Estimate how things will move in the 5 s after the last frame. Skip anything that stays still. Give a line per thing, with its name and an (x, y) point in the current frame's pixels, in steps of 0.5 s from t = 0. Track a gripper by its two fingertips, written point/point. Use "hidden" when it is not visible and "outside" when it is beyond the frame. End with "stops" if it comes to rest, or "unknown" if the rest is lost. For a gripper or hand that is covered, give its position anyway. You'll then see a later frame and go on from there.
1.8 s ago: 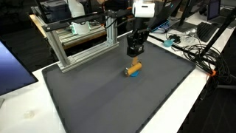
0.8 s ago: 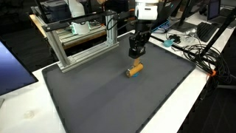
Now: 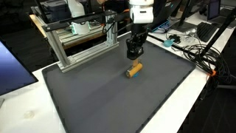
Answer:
wooden roller with handle: (135, 68) (134, 68) (134, 68) (134, 68) (134, 68) (133, 68) (133, 68) (133, 67) (132, 67) (132, 67) (130, 66)

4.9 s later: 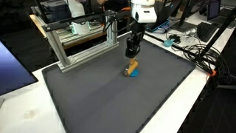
wooden roller with handle: (131, 67) (125, 64) (118, 61) (113, 59) (120, 63) (127, 68) (131, 70) (132, 71) (133, 71) (140, 73) (142, 72)
gripper: (131, 54)/(135, 50) (130, 54)/(134, 50) (122, 51)/(126, 48) (115, 49)/(120, 46) (124, 49)/(128, 46) (130, 56)/(135, 53) (132, 57)/(137, 54) (133, 58)/(137, 54) (134, 58)/(139, 54) (141, 60)/(145, 56) (143, 59)/(147, 55)

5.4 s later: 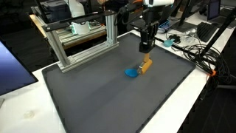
wooden roller with handle: (146, 64) (139, 64) (134, 68) (135, 69) (135, 69) (137, 70) (137, 70) (136, 69) (134, 68) (132, 67) (135, 69)
gripper: (146, 49)/(150, 46) (139, 49)/(143, 46) (135, 55)/(139, 52) (135, 56)/(140, 53) (136, 56)/(141, 53) (137, 56)/(142, 53) (138, 57)/(143, 53) (137, 56)/(142, 53) (135, 55)/(139, 52) (133, 54)/(137, 51) (137, 56)/(141, 53)

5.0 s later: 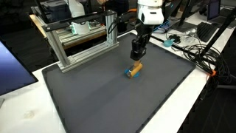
wooden roller with handle: (135, 69) (140, 72) (138, 67) (131, 50) (123, 33) (110, 30) (107, 31) (105, 31) (103, 29) (101, 29) (101, 29)
gripper: (137, 56)/(141, 53) (140, 59)/(144, 55) (139, 59)/(145, 56) (130, 32)/(136, 30) (121, 13)/(127, 11) (107, 11)/(113, 10) (103, 13)/(109, 12) (101, 15)/(108, 14) (99, 13)/(105, 13) (96, 13)/(102, 12) (94, 10)/(105, 9)

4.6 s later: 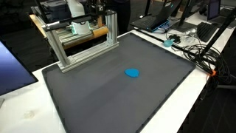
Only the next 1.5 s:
gripper: (95, 13)/(102, 12) (93, 9)/(105, 8) (94, 3)/(107, 2) outside

